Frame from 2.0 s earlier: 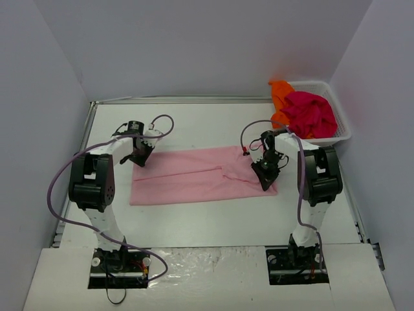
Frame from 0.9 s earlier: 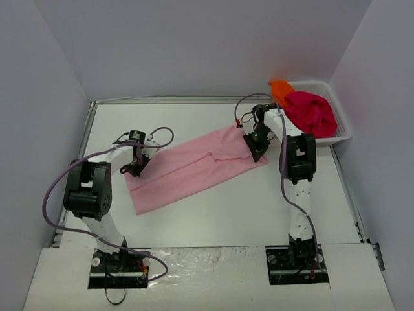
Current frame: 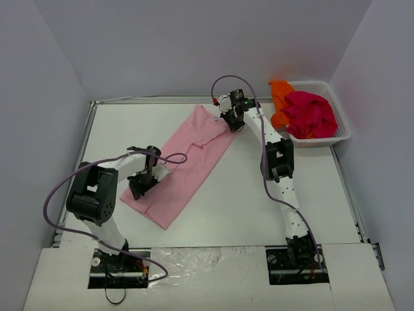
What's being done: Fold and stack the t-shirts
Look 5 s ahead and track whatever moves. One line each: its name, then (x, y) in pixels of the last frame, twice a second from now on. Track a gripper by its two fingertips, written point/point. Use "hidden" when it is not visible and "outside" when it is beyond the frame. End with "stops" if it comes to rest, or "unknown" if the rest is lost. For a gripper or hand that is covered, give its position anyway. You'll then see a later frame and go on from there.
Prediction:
pink t-shirt: (182, 167) (183, 167) (183, 167) (184, 165) (188, 161) (188, 161) (188, 161) (188, 161) (188, 161) (188, 161) (193, 161)
robot's left gripper: (136, 198)/(137, 199) (143, 190)/(144, 191) (114, 161)/(116, 161) (93, 170)/(95, 170) (86, 170)/(87, 170) (84, 168)/(86, 169) (90, 169)/(91, 170) (93, 170)/(94, 170) stops
robot's right gripper: (231, 131)/(232, 130) (231, 129)/(232, 128) (230, 130)/(231, 129) (228, 123)/(229, 122) (228, 110)/(230, 109) (213, 92)/(214, 91) (224, 122)/(225, 121) (216, 159)/(217, 158) (208, 160)/(209, 159) (203, 171)/(204, 170) (209, 171)/(209, 170)

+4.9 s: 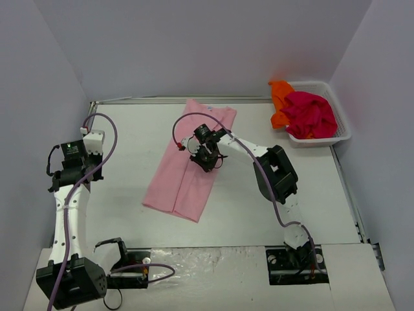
pink t-shirt: (190, 161) (200, 159) (205, 155) (206, 148) stops
robot's left gripper: (94, 171)/(95, 171) (96, 171)/(97, 171) (97, 171)/(98, 171) (98, 172)/(99, 172) (97, 172)/(99, 172) (95, 168)/(102, 168) (135, 161)/(143, 170) (159, 181)/(162, 192) (176, 184)/(178, 195) (179, 187)/(181, 198) (178, 186)/(179, 194)
robot's right gripper: (206, 172)/(207, 171) (218, 166)/(219, 165) (224, 160)/(225, 159) (223, 151)/(224, 150) (222, 149)/(223, 148) (224, 150)/(229, 145) (241, 148)/(247, 141) (273, 162)/(281, 158) (276, 162)/(284, 159) stops

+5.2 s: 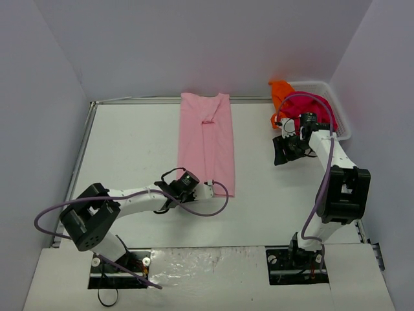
robot's left gripper: (178, 187)/(179, 193) (179, 191)/(179, 192) (178, 190)/(178, 191) (176, 192)/(177, 193) (179, 194)/(179, 195) (178, 194)/(178, 195) (179, 194)/(179, 195) (178, 194)/(179, 195) (178, 194)/(178, 195) stops
robot's right gripper: (276, 164)/(284, 160) (276, 164)/(284, 161) (266, 167)/(272, 163) (255, 182)/(259, 174) (241, 188)/(244, 178) (238, 195)/(239, 184) (231, 199)/(232, 189) (230, 203)/(230, 193) (228, 201)/(228, 193) (228, 197)/(228, 195) (230, 198)/(230, 197)

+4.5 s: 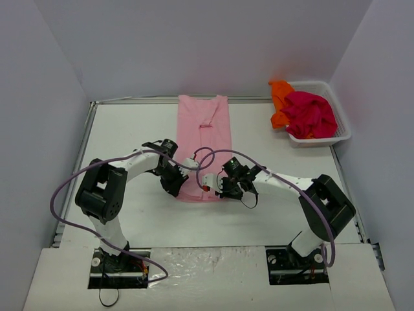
pink t-shirt: (205, 150) (205, 153) (206, 156) (205, 157) (204, 157) (204, 153) (205, 150) (205, 148) (206, 146) (206, 143) (206, 140)
robot's left gripper: (176, 195)/(177, 196) (176, 198)/(177, 199) (175, 204)/(176, 205) (175, 207)/(175, 208) (178, 197)/(178, 198) (176, 192)/(176, 193) (175, 180)/(176, 181) (176, 170)/(176, 171) (180, 159)/(181, 160) (179, 151)/(180, 152) (179, 148)/(180, 149)
robot's right gripper: (228, 197)/(228, 195) (230, 199)/(230, 197) (232, 204)/(232, 202) (232, 204)/(232, 202) (231, 196)/(231, 195) (232, 186)/(232, 184) (230, 175)/(230, 173) (230, 164)/(230, 163) (233, 153)/(233, 152) (231, 144)/(231, 143) (230, 141)/(230, 140)

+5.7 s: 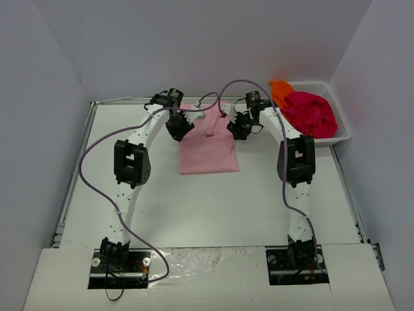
robot's left gripper: (178, 136)/(181, 141) (175, 132)/(179, 137) (171, 145)/(174, 148) (167, 143)/(170, 145) (168, 144)/(172, 147) (182, 168)/(184, 173) (178, 163)/(180, 169) (180, 165)/(182, 170) (180, 169)/(182, 174) (182, 171)/(182, 172) (180, 173)/(180, 174)
robot's right gripper: (234, 139)/(236, 132) (235, 135)/(237, 132) (227, 148)/(227, 146) (226, 156)/(226, 155) (225, 153)/(226, 148) (239, 148)/(243, 141) (242, 151)/(246, 145) (243, 150)/(246, 145) (242, 151)/(246, 146) (243, 152)/(247, 147) (245, 161)/(248, 155)

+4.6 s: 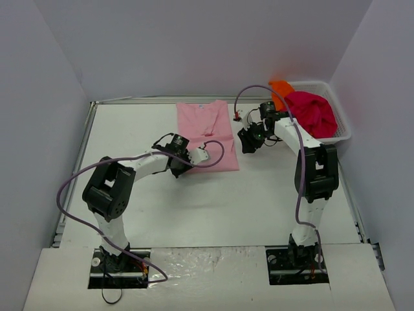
pink t-shirt: (207, 139) (206, 139) (204, 139) (204, 139) (204, 139) (205, 140) (207, 145) (207, 156) (206, 165) (204, 171) (203, 170)
robot's left gripper: (182, 171)/(182, 172) (180, 173)/(180, 174) (180, 174)/(181, 175) (181, 174)/(182, 175) (181, 174)/(182, 175) (181, 174)/(182, 175) (181, 178)/(182, 179) (182, 192)/(183, 192) (180, 202)/(180, 203) (179, 208)/(179, 209) (178, 203)/(178, 204)
robot's right gripper: (243, 152)/(247, 147) (245, 162)/(248, 155) (233, 173)/(235, 164) (233, 172)/(235, 163) (232, 175)/(233, 167) (231, 171)/(232, 169) (233, 178)/(233, 177) (234, 187)/(234, 185) (237, 194)/(237, 192) (239, 200)/(239, 198) (238, 195)/(238, 194)

